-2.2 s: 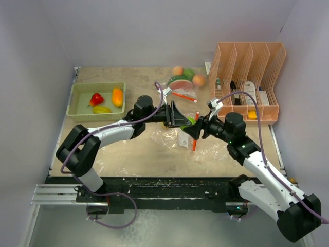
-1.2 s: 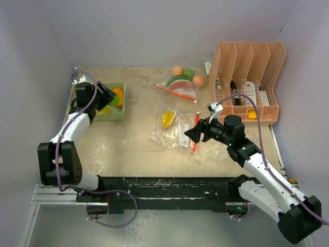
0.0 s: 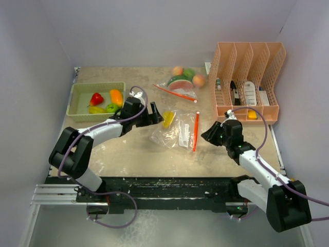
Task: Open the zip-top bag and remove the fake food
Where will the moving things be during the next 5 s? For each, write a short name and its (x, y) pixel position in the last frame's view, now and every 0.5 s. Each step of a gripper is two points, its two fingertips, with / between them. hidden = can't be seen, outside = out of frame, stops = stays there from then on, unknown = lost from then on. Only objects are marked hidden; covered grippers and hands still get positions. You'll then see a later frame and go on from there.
yellow starfruit: (168, 119) (170, 120) (177, 122) (191, 125) (190, 125) (188, 126) (185, 127) (183, 128) (185, 129) (185, 130) (182, 122)
clear bag with orange zipper: (175, 130) (177, 130) (182, 131) (185, 130) (182, 131) stops
robot's left gripper: (149, 122)/(163, 119) (165, 124)/(165, 124) (173, 124)/(173, 124) (176, 126)/(176, 126) (174, 130)/(174, 130) (174, 131)/(174, 131) (174, 132)/(174, 132) (175, 133)/(175, 133) stops
robot's right gripper: (202, 134)/(205, 136) (200, 135)/(200, 135) (192, 131)/(192, 131) (186, 131)/(189, 132) (192, 125)/(198, 126) (188, 125)/(196, 126) (184, 126)/(194, 126) (182, 122)/(191, 122) (182, 124)/(192, 123) (180, 127)/(189, 127) (184, 125)/(193, 125)

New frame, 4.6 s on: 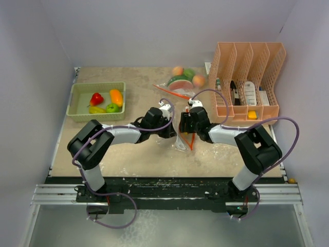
green apple: (113, 108) hidden hidden hidden (112, 108) (110, 109) (106, 109) stops
yellow starfruit: (185, 130) (181, 120) (178, 110) (157, 102) (118, 99) (117, 103) (117, 106) stops
clear bag with orange zipper: (180, 131) (180, 131) (179, 132) (178, 133) (178, 133) (178, 133) (178, 133) (178, 133) (170, 130) (156, 126) (154, 125)
robot's left gripper: (177, 134)/(177, 134) (176, 134)/(177, 134) (163, 117)/(175, 120) (117, 121)/(130, 114) (108, 131)/(120, 122) (109, 131)/(121, 122) (114, 128)/(126, 121) (170, 126)/(183, 129) (164, 128)/(176, 128) (146, 122)/(159, 119) (145, 120)/(158, 116)
robot's right gripper: (180, 126)/(189, 126) (186, 123)/(196, 122) (184, 120)/(193, 119) (153, 104)/(162, 102) (116, 103)/(124, 98) (111, 105)/(122, 97) (125, 99)/(137, 91) (191, 87)/(193, 87) (191, 91)/(202, 92) (185, 95)/(198, 96) (187, 94)/(190, 95)

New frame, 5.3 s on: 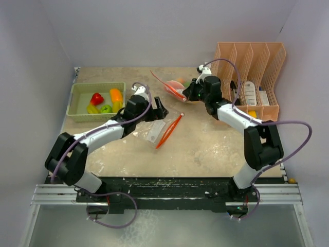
clear bag with orange zipper: (155, 127) (153, 130) (153, 130) (147, 133) (142, 136) (140, 137) (140, 137) (140, 137) (139, 137) stops
clear bag with orange zipper: (176, 88) (176, 103) (174, 109) (171, 110) (167, 112) (167, 112) (165, 112) (164, 112) (163, 113) (172, 112) (173, 114)
watermelon slice: (175, 87) (174, 105) (174, 112) (168, 112) (162, 112) (160, 112) (159, 112) (158, 113) (160, 115) (168, 115) (169, 116)
peach: hidden (192, 111) (187, 115) (181, 118) (176, 122) (174, 122) (173, 122) (172, 122) (171, 124) (177, 130) (176, 132)
small orange fruit: (180, 83) hidden (173, 101) (163, 104) (153, 108) (151, 109) hidden hidden hidden hidden hidden
dark green fruit: (188, 85) hidden (182, 104) hidden hidden hidden hidden hidden hidden (177, 122) (177, 124)
robot's left gripper: (152, 113)/(167, 112) (157, 104)/(170, 102) (166, 106)/(173, 105) (172, 102)/(172, 102) (171, 96)/(171, 96) (169, 98)/(169, 98) (168, 97)/(168, 97) (167, 98)/(167, 98) (167, 99)/(167, 99) (156, 97)/(172, 97) (158, 88)/(172, 96)
robot's right gripper: (183, 92)/(183, 92) (184, 100)/(184, 100) (184, 111)/(184, 111) (186, 112)/(192, 110) (188, 115)/(197, 111) (178, 124)/(187, 117) (177, 123)/(184, 118) (177, 114)/(177, 114) (171, 115)/(176, 112) (175, 107)/(175, 107) (174, 112)/(174, 112)

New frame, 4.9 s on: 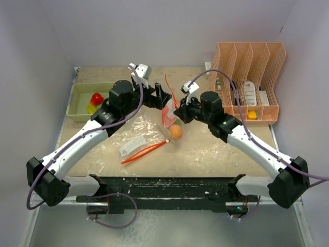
clear bag with orange zipper: (173, 113) (173, 116) (173, 120) (174, 120) (175, 118) (177, 116) (178, 114) (177, 113) (179, 114) (182, 116) (181, 122)
watermelon slice: (169, 116) (169, 119) (169, 124) (170, 123) (171, 119) (173, 113) (173, 111) (173, 110) (174, 112) (177, 116) (179, 122)
peach: (175, 132) (177, 135) (179, 140) (178, 140) (179, 137) (182, 131) (183, 130) (182, 128) (185, 130) (191, 133) (180, 139)
dark green fruit: (177, 124) (178, 127) (179, 132) (179, 132) (179, 132) hidden hidden hidden hidden (189, 126) (182, 133)
robot's left gripper: (156, 89)/(171, 95) (161, 90)/(175, 103) (164, 96)/(168, 113) (169, 89)/(171, 107) (176, 95)/(176, 99) (176, 95)/(176, 95) (176, 89)/(176, 89) (176, 90)/(176, 90) (175, 91)/(175, 91) (174, 89)/(175, 90) (173, 88)/(176, 101)
robot's right gripper: (174, 111)/(174, 111) (176, 111)/(176, 111) (176, 115)/(176, 115) (177, 115)/(177, 115) (177, 117)/(177, 117) (179, 114)/(188, 106) (189, 112)/(199, 105) (183, 116)/(193, 107) (184, 115)/(190, 111) (189, 110)/(189, 110) (187, 112)/(187, 112)

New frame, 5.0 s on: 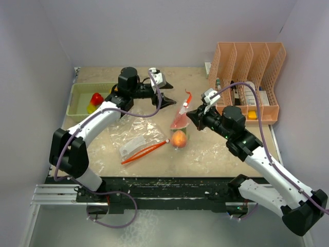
clear bag with orange zipper: (181, 122) (183, 122) (184, 122) (184, 123) (185, 122) (185, 120) (183, 123) (182, 127) (180, 132) (180, 130) (177, 128)
watermelon slice: (179, 122) (182, 122) (183, 121) (185, 120) (184, 119) (182, 118) (179, 124) (175, 128) (172, 135) (174, 134) (173, 132)
peach: (179, 139) (182, 139) (180, 138) (178, 137) (181, 136) (186, 136) (191, 141) (196, 139) (196, 145) (197, 143) (197, 139)
dark green fruit: (182, 133) (188, 134) (188, 134) (188, 135) (188, 132) (188, 129) (187, 138) (191, 136) (188, 145) (190, 144) (190, 140)
robot's left gripper: (174, 88)/(177, 102) (188, 94)/(187, 114) (191, 102)/(191, 103) (191, 103)/(191, 103) (189, 97)/(189, 97) (186, 90)/(187, 94) (170, 75)/(176, 95) (175, 87)/(172, 107) (175, 99)/(169, 113) (177, 111)/(177, 111) (176, 107)/(176, 107)
robot's right gripper: (187, 113)/(187, 113) (187, 114)/(187, 114) (189, 115)/(189, 115) (187, 114)/(193, 110) (176, 106)/(187, 100) (187, 101)/(187, 101) (187, 106)/(187, 106) (180, 113)/(180, 113) (178, 115)/(178, 115) (179, 114)/(179, 114) (182, 115)/(185, 108)

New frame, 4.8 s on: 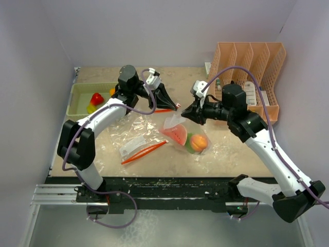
clear bag with orange zipper: (179, 130) (173, 124) (172, 122) (171, 121) (170, 122) (171, 123) (172, 123) (172, 124) (177, 124) (185, 128) (187, 131)
watermelon slice: (175, 134) (170, 129) (168, 126) (166, 124) (165, 125) (166, 126) (167, 127) (168, 128) (172, 129) (182, 134) (185, 137)
peach: (198, 143) (195, 131) (193, 130) (192, 131) (191, 134) (192, 134) (193, 134) (194, 133) (198, 134) (208, 138) (210, 133)
small orange fruit: hidden hidden hidden hidden hidden hidden hidden (168, 135) (174, 137) (187, 144) (192, 148)
dark green fruit: (191, 144) (188, 133) (185, 131) (183, 131) (181, 135) (183, 135) (184, 135) (185, 134) (190, 136) (200, 141) (203, 140)
robot's left gripper: (177, 109)/(177, 109) (177, 105)/(177, 105) (176, 103)/(176, 103) (175, 101)/(175, 101) (174, 101)/(174, 101) (182, 99)/(178, 109) (185, 104)/(185, 106) (185, 105)/(185, 105) (184, 105)/(184, 105) (183, 104)/(183, 104) (179, 108)/(179, 108)
robot's right gripper: (182, 113)/(182, 112) (179, 113)/(184, 104) (180, 113)/(182, 110) (179, 112)/(182, 109) (179, 110)/(179, 110) (179, 111)/(179, 111) (179, 112)/(179, 112) (179, 110)/(181, 107) (181, 107)/(181, 107) (184, 107)/(184, 107) (186, 107)/(186, 107)

